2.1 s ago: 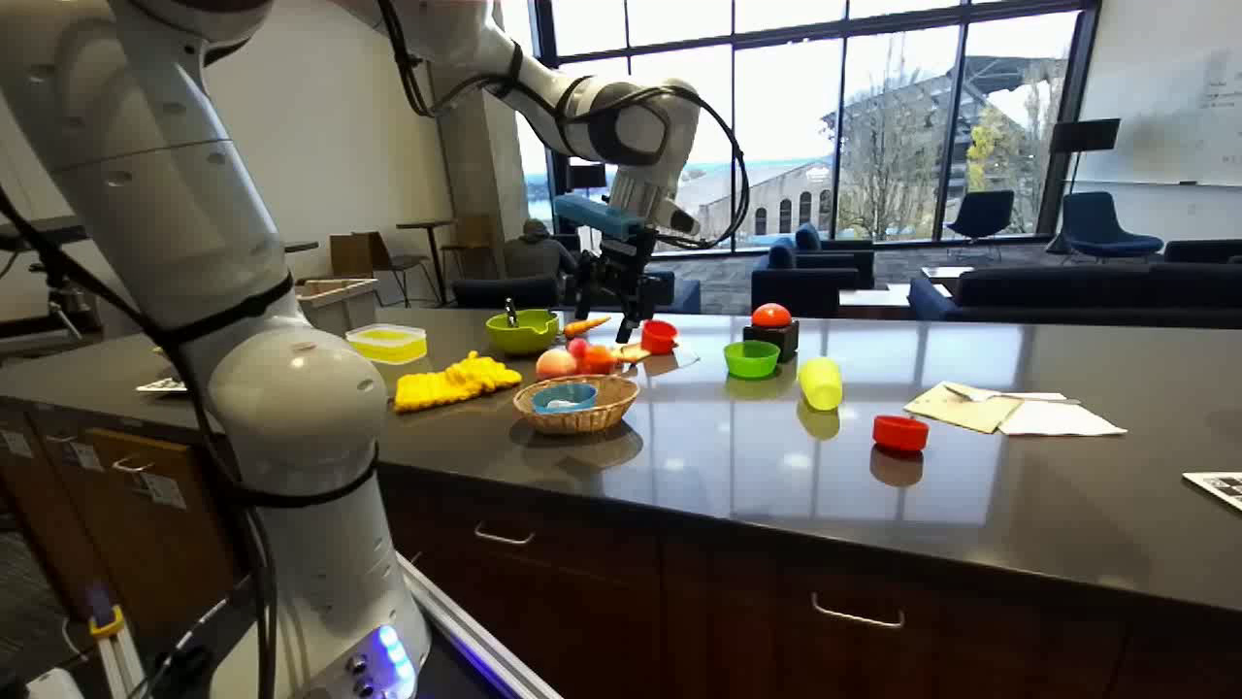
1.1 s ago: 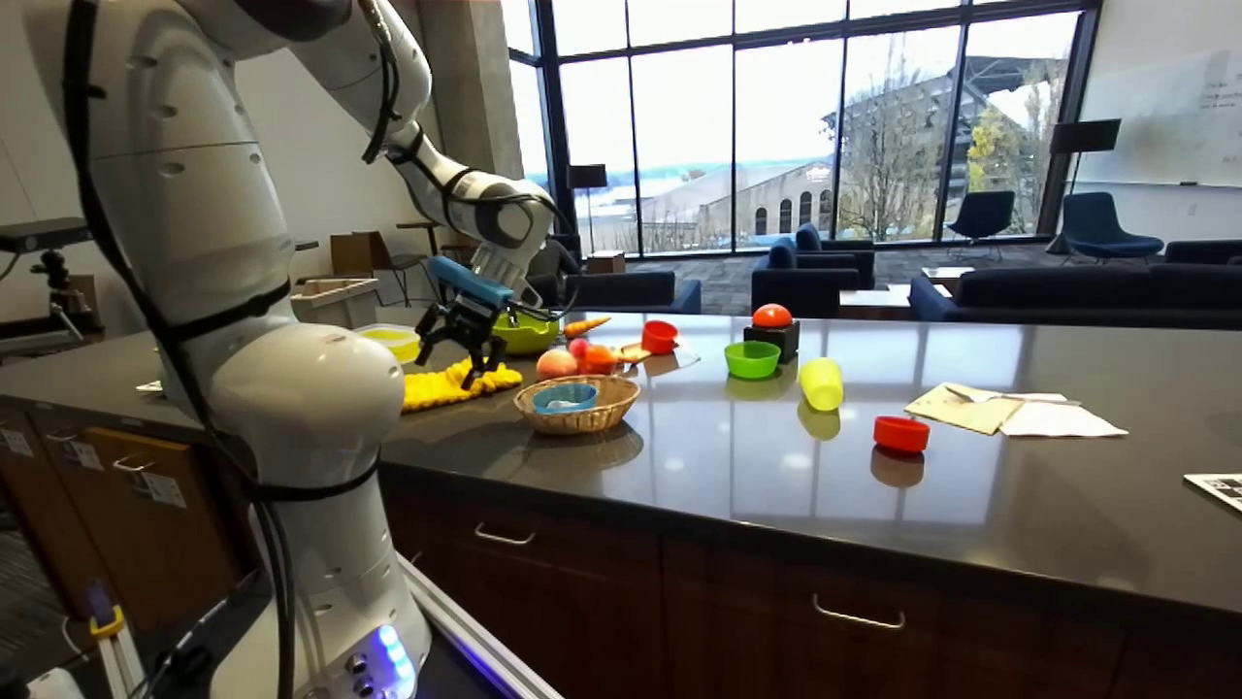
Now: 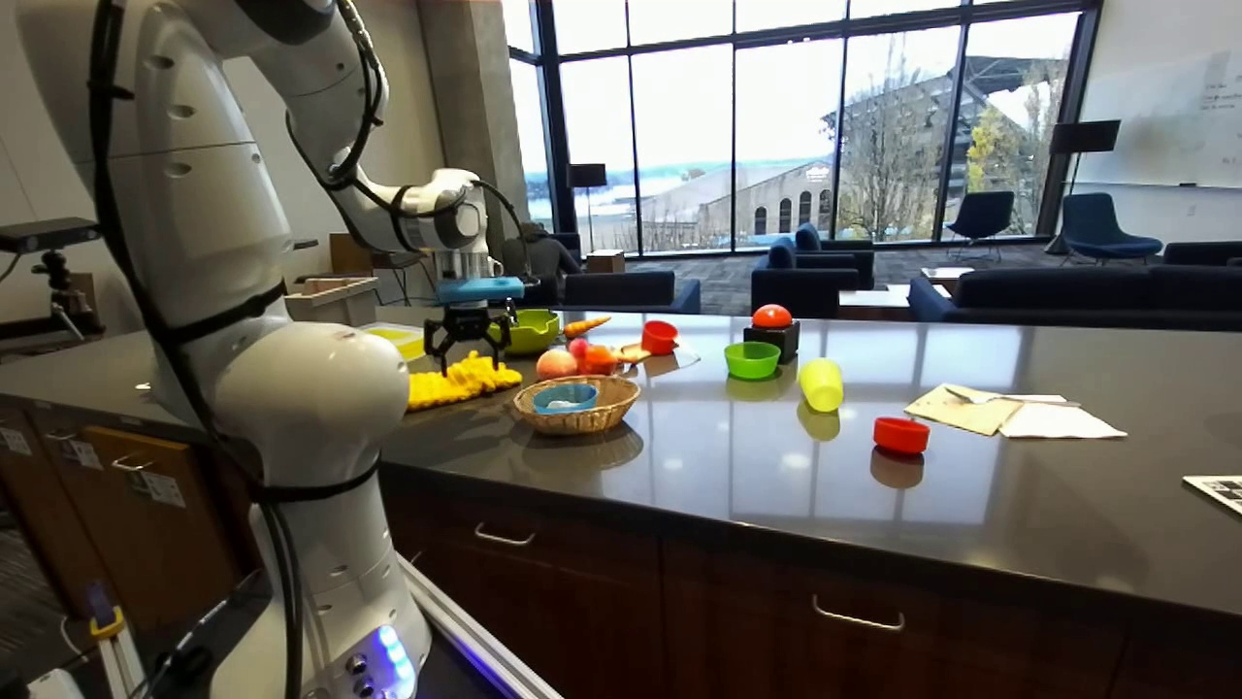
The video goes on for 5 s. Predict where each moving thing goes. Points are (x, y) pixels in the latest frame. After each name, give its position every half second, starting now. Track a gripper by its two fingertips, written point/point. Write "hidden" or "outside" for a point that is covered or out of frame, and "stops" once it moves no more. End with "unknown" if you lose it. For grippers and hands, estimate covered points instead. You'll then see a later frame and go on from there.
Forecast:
robot gripper: (443, 375)/(497, 369) (449, 372)/(499, 362) (447, 360)/(488, 352) (436, 334)/(461, 338) (446, 322)/(470, 329) (439, 329)/(461, 338) (436, 310)/(460, 319) (444, 311)/(473, 315) (460, 324)/(495, 321) (476, 337)/(517, 328) (477, 354)/(520, 346)

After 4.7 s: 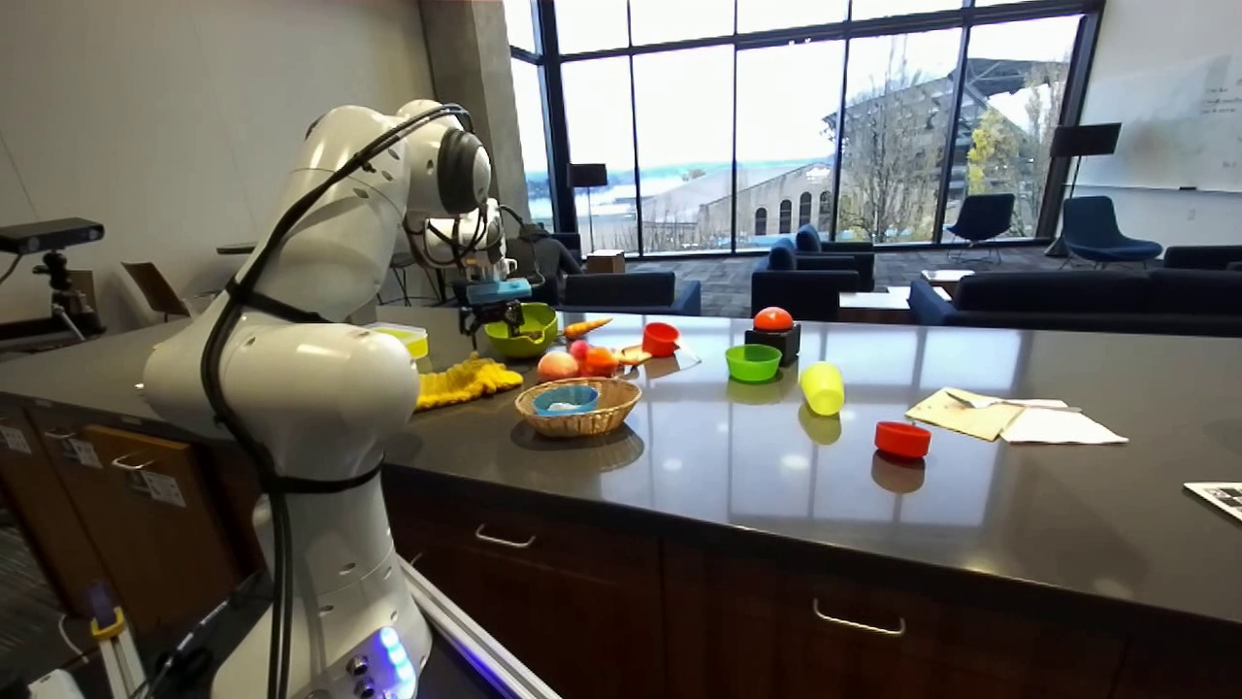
green bowl with spout: (520, 332) (517, 332) (526, 332) (533, 331) (537, 332) (540, 335) (546, 337) (559, 341) (553, 350) (530, 361) (530, 361)
metal spoon: (512, 322) (510, 326) hidden (510, 324) (516, 323) (523, 322) (534, 323) (550, 328) (548, 336) (529, 346) (528, 342)
toy peach: (557, 365) (557, 365) (557, 365) (557, 365) (557, 366) (558, 368) (562, 371) (573, 376) stops
small red toy fruit: (578, 351) (578, 351) (578, 351) (578, 351) (578, 351) (579, 352) (584, 356) (595, 361) stops
orange toy fruit: (598, 361) (598, 361) (598, 361) (598, 361) (598, 361) (599, 361) (604, 362) (617, 365) stops
robot gripper: (475, 349)/(518, 340) (478, 357)/(521, 351) (491, 349)/(512, 345) (500, 340)/(508, 338) (499, 337)/(506, 335) (498, 336)/(505, 335) (503, 337)/(511, 337) (515, 341)/(523, 341) (509, 351)/(517, 351) (487, 363)/(495, 363) (477, 366)/(492, 365)

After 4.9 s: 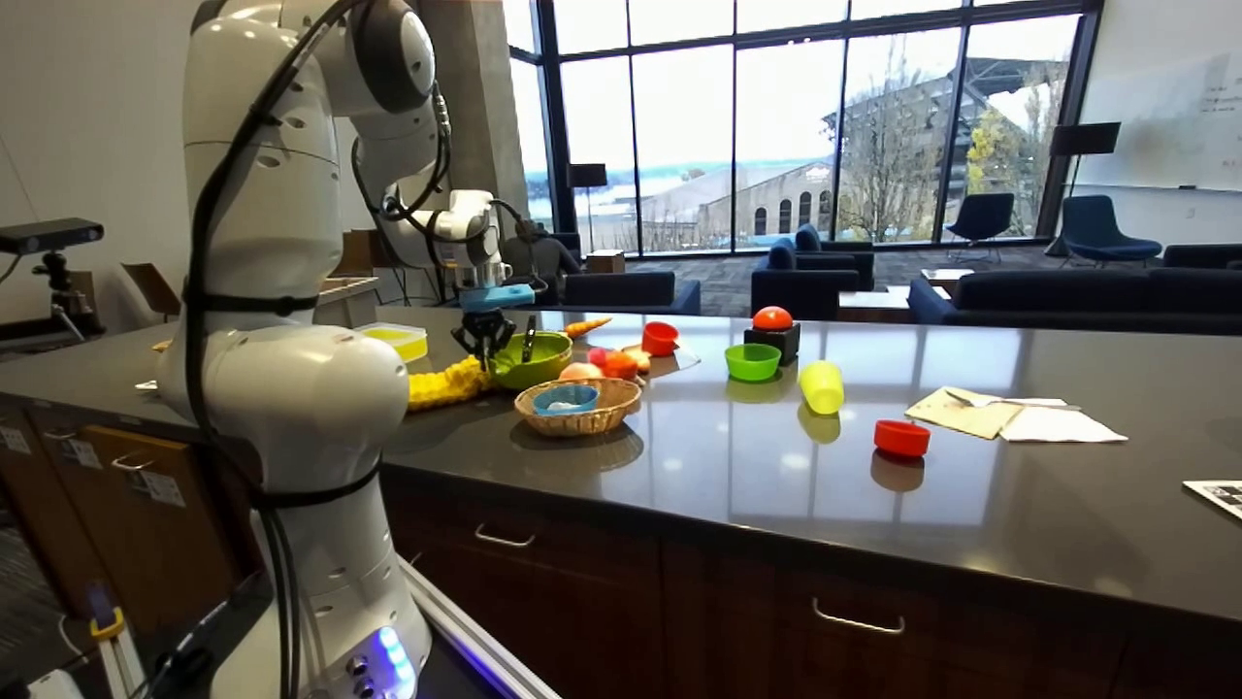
robot gripper: (479, 365)/(491, 365) (466, 369)/(498, 364) (453, 362)/(499, 351) (460, 331)/(504, 316) (489, 320)/(530, 304) (479, 319)/(522, 307) (495, 316)/(538, 304) (510, 322)/(552, 310) (510, 331)/(549, 320) (519, 332)/(539, 327) (525, 331)/(534, 329)

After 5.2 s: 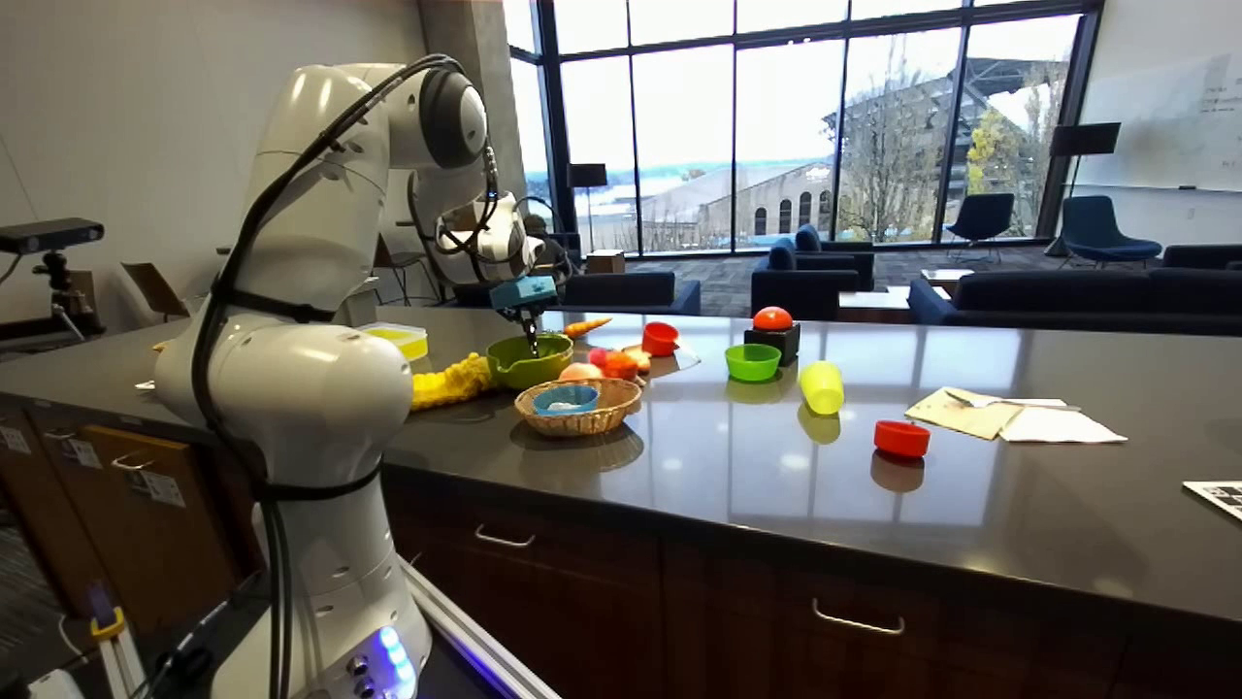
robot gripper: (526, 330)/(534, 328) (506, 327)/(514, 325) (503, 312)/(511, 310) (504, 307)/(512, 305) (520, 309)/(528, 307) (509, 311)/(517, 309) (505, 309)/(513, 307) stops

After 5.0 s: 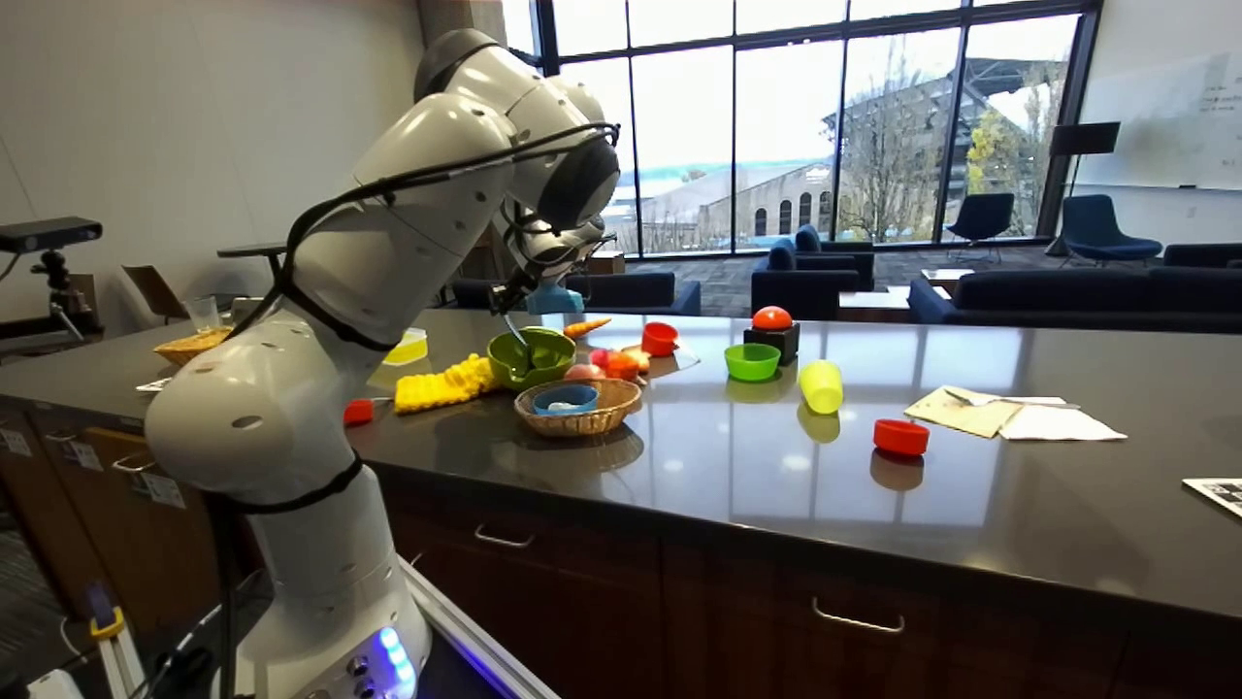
metal spoon: (522, 342) (507, 342) (494, 350) (499, 351) (499, 351) (499, 352) (501, 352) (502, 353) hidden hidden hidden
robot gripper: (497, 315)/(505, 311) (479, 314)/(487, 310) (444, 309)/(457, 299) (456, 296)/(482, 269) (480, 306)/(497, 280) (496, 317)/(508, 294) (482, 332)/(507, 318) (469, 347)/(507, 343) (470, 349)/(511, 348) (475, 349)/(516, 348) (481, 349)/(521, 348)

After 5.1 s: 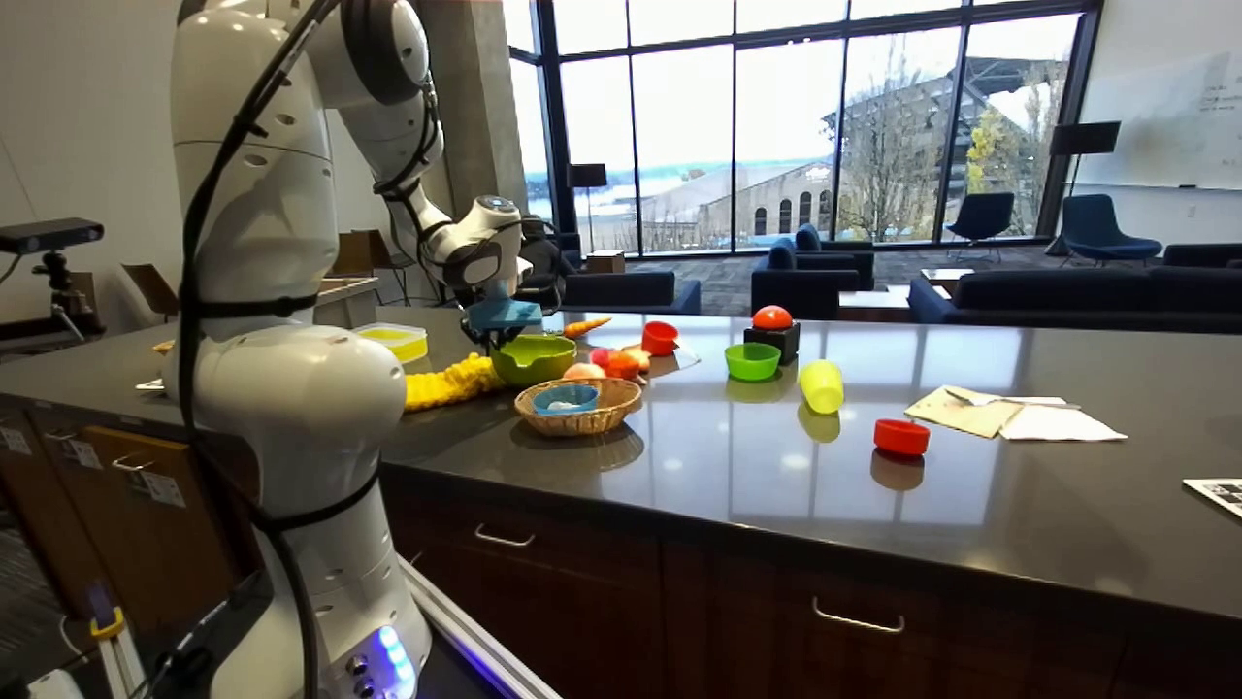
metal spoon: hidden (512, 353) (520, 351) (525, 348) (534, 342) stops
robot gripper: (481, 349)/(522, 348) (473, 352)/(518, 349) (467, 356)/(513, 347) (472, 354)/(516, 341) (489, 344)/(533, 327) (494, 334)/(537, 317) (502, 333)/(544, 319) (509, 332)/(551, 321) (514, 338)/(555, 330) (522, 340)/(553, 336) (525, 347)/(547, 343)

